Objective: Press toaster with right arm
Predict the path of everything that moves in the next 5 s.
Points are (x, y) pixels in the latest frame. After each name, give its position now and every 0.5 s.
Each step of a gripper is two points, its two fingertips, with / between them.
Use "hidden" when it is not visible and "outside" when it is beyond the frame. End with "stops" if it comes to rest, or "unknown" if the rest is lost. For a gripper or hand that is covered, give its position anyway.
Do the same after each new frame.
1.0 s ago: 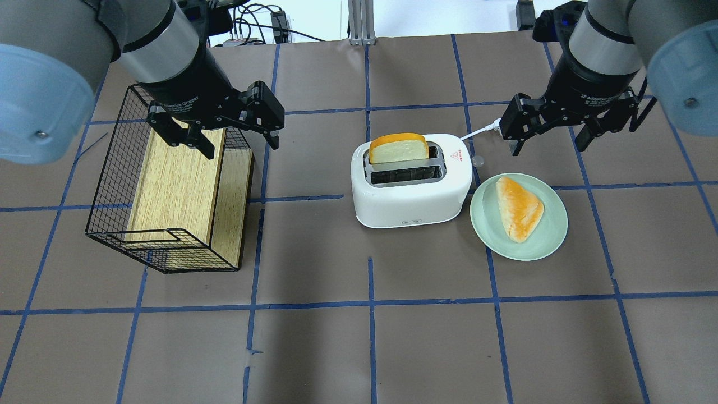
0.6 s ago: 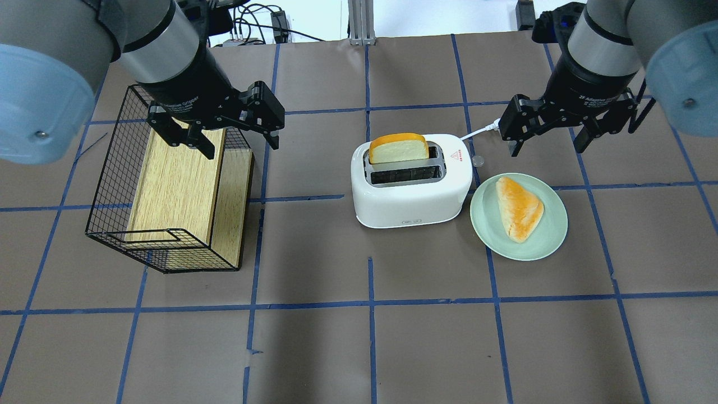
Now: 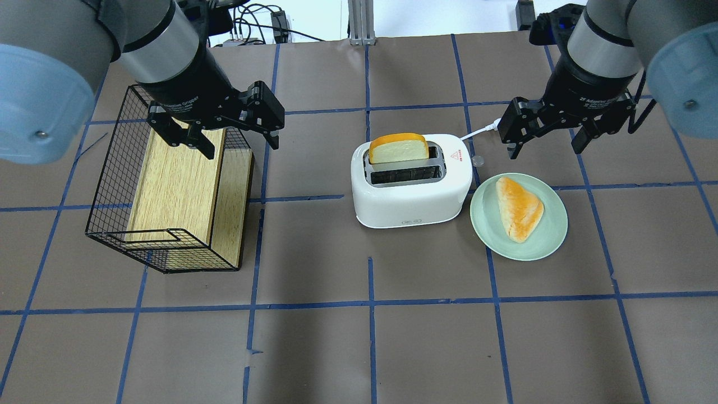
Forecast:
right gripper: (513, 156)/(577, 151) (508, 160)/(551, 159) (504, 165)/(525, 166) (495, 165)/(505, 167) (486, 162)/(495, 164) (484, 166)/(492, 168) (481, 172)/(490, 173) (480, 176)/(489, 178) (479, 182)/(487, 183) (487, 156)/(498, 156) (491, 143)/(499, 145)

